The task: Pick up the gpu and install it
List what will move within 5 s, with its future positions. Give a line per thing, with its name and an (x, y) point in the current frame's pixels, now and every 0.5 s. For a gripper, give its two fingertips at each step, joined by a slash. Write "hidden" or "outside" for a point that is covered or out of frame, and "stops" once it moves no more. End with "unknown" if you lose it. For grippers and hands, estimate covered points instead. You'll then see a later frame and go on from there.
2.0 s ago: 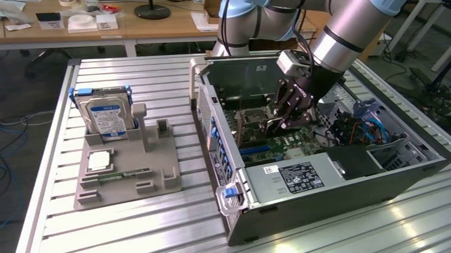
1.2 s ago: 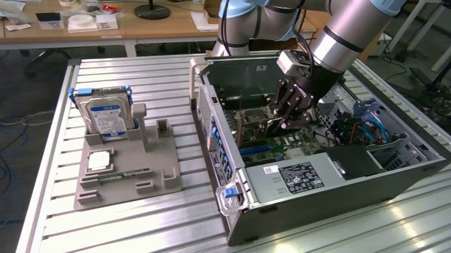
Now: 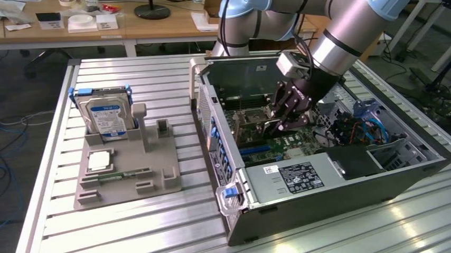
gripper: (271, 128)/(274, 134) (269, 130)/(273, 136) (268, 130)/(271, 136) (268, 131)/(270, 137) (266, 132)/(269, 138) (266, 133)/(268, 139) (265, 133)/(268, 139) (265, 135)/(268, 141) (264, 136)/(266, 142) stops

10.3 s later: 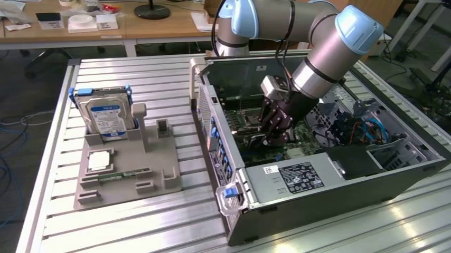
gripper: (257, 142)/(259, 148) (257, 142)/(259, 148) (256, 140)/(260, 150) (256, 140)/(260, 150) (257, 138)/(261, 149) (258, 137)/(263, 147) (259, 137)/(263, 147) (259, 136)/(264, 147) (260, 136)/(264, 147) (260, 135)/(265, 146) (262, 133)/(267, 143)

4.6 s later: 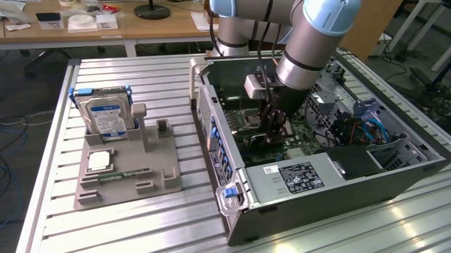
gripper: (261, 135)/(265, 145) (263, 132)/(267, 143) (264, 129)/(269, 140) (265, 128)/(270, 138) (266, 127)/(271, 137) (266, 127)/(271, 137) (267, 130)/(269, 134) stops

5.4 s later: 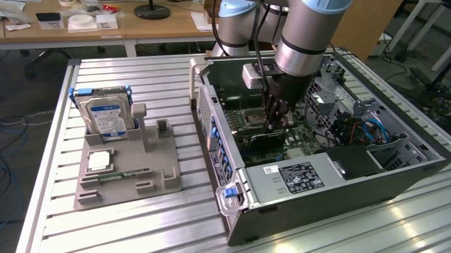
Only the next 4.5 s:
gripper: (267, 132)/(267, 132) (260, 133)/(260, 134) (256, 133)/(257, 133) (256, 133)/(256, 133) (254, 133)/(254, 133) (254, 134)/(254, 134) (253, 136)/(253, 137) (253, 135)/(253, 135) stops

